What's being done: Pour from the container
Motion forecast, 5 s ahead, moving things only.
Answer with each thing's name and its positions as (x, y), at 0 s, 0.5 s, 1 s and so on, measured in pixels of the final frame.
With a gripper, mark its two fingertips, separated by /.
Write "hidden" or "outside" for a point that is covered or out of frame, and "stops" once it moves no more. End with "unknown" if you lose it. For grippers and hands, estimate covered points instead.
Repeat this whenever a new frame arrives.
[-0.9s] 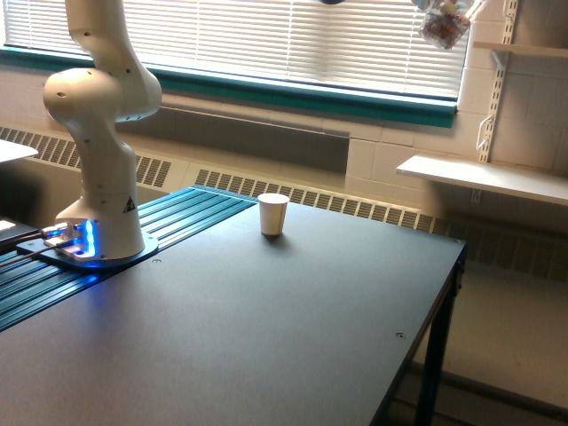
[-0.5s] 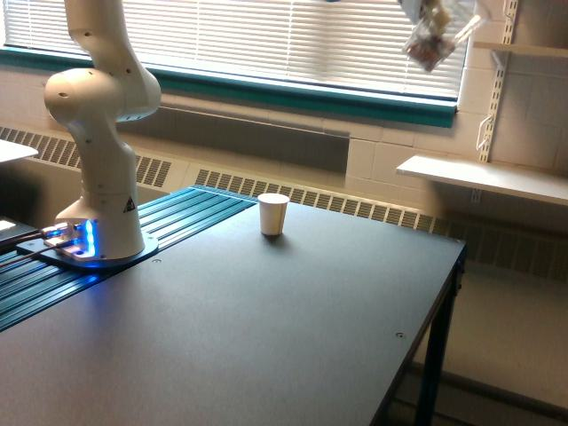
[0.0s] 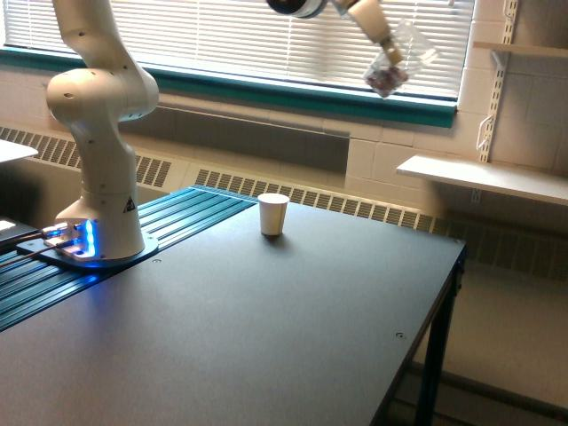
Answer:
clear plastic cup: (401, 59) (337, 87) (306, 105) (275, 122) (259, 140) (262, 154) (262, 160) (254, 161) (251, 162) (253, 163) (255, 165)
red wrapped candy: (384, 83) (321, 105) (289, 117) (257, 129) (242, 142) (246, 154) (279, 180) (313, 244) stops
pale wrapped candy: (394, 78) (329, 101) (296, 115) (264, 129) (249, 143) (253, 157) (285, 187) (359, 225) (371, 225) (375, 225) (375, 225)
pink wrapped candy: (377, 79) (315, 99) (284, 110) (253, 122) (239, 135) (243, 147) (249, 160) (255, 168) (253, 171) (257, 175) (269, 185)
gripper: (399, 62)/(399, 62) (337, 92)/(337, 91) (302, 116)/(302, 114) (274, 125)/(275, 123) (255, 142)/(255, 140) (262, 155)/(263, 153) (262, 162)/(263, 160) (255, 161)/(256, 159) (249, 163)/(250, 161) (254, 163)/(255, 161) (254, 166)/(256, 164)

